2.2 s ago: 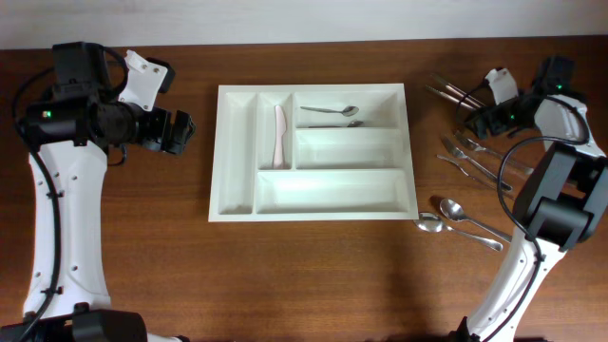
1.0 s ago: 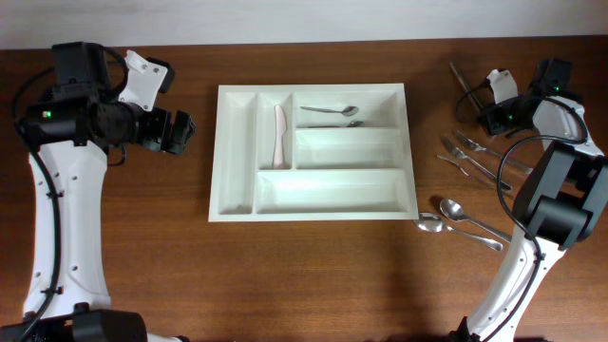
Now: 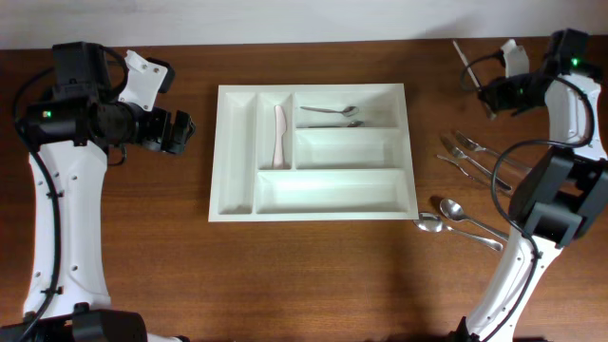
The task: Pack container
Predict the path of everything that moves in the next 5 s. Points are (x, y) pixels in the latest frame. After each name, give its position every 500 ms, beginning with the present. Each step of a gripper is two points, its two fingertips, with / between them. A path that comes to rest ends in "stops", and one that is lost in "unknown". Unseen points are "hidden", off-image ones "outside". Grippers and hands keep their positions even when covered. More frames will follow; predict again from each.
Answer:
metal tongs: (473, 80) (377, 93) (281, 106) (262, 129) (249, 151) (238, 169) stops
robot's right gripper: (479, 94)/(482, 94) (395, 75)/(398, 75) (286, 115)/(289, 114) (261, 136)/(264, 136) (231, 150)/(262, 149) (294, 102)/(325, 108) (468, 60)/(502, 68) (499, 96)/(531, 88) (479, 135)/(505, 127) (472, 149)/(492, 142) (473, 152)/(485, 147)

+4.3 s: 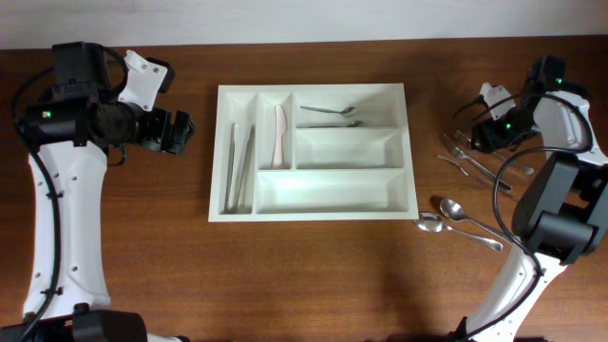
metal fork: (492, 152) (491, 155) (491, 157) (488, 159) (487, 153) (482, 125) (446, 109) (387, 124) (374, 136) (361, 149) (347, 153)
robot's right gripper: (473, 145)/(496, 137) (470, 154)/(487, 148) (475, 151)/(484, 148) (478, 147)/(482, 146) (482, 140)/(482, 140) (494, 99)/(495, 99) (407, 99)/(407, 99) (365, 117)/(365, 117) (355, 135)/(355, 135) (344, 155)/(344, 155) (352, 168)/(331, 133)

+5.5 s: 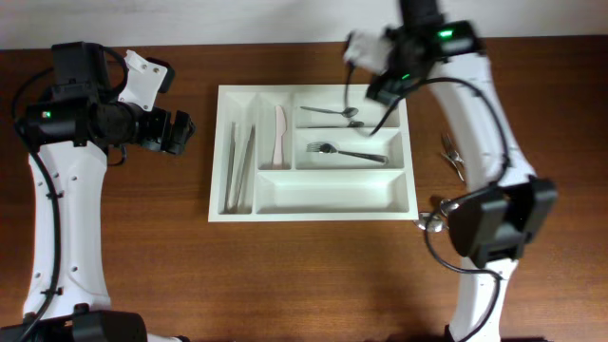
robot's right gripper: (371, 93)/(387, 50) (480, 93)/(525, 81) (483, 129)/(526, 125) (453, 152)/(487, 141) (450, 162)/(472, 154) (451, 166)/(472, 159) (469, 165)/(490, 160) (459, 173)/(479, 167) (464, 169)/(479, 164) (462, 173)/(476, 169) (466, 169)/(473, 167)

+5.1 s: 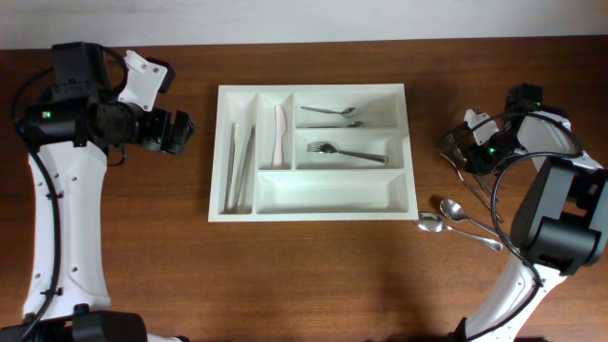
metal fork: (471, 167) (476, 162) (475, 139) (437, 109) (377, 132) (353, 157) (350, 161) stops
robot's right gripper: (467, 169)/(473, 167) (470, 165)/(470, 165) (483, 127)/(483, 127) (416, 107)/(416, 107) (363, 132)/(363, 132) (358, 162)/(353, 127) (428, 107)/(460, 84) (461, 149)/(486, 145) (454, 157)/(487, 151) (451, 165)/(484, 159) (448, 170)/(475, 165)

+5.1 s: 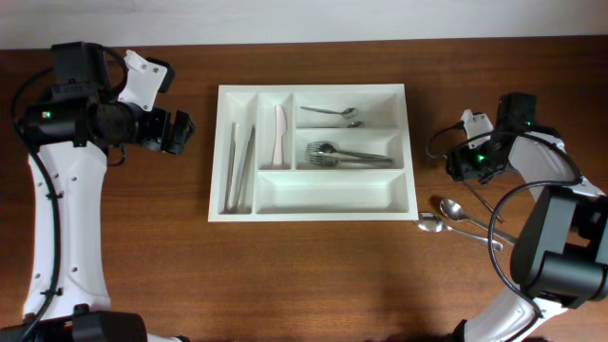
metal fork: (470, 186) (471, 186) (472, 185) (471, 189) (478, 141) (361, 126) (349, 136) (345, 151) stops
robot's right gripper: (447, 169)/(475, 164) (449, 165)/(465, 162) (454, 161)/(458, 160) (457, 157)/(457, 157) (456, 109)/(456, 109) (339, 121)/(339, 121) (323, 136)/(323, 131) (354, 137)/(374, 103) (416, 118)/(455, 100) (451, 156)/(499, 142) (433, 204)/(477, 201)

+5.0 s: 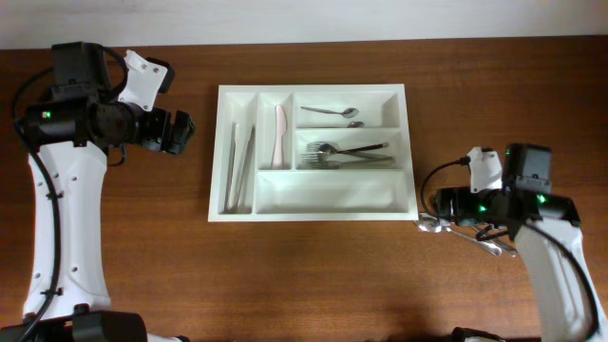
robot's right gripper: (433, 204)/(477, 201) (435, 213)/(478, 218) (439, 213)/(482, 217) (452, 197)/(495, 185) (466, 212)/(505, 192) (470, 211)/(509, 187) (456, 220)/(493, 199) (457, 236)/(489, 216) (476, 236)/(508, 217) (475, 217)/(509, 197) (466, 223)/(496, 203)

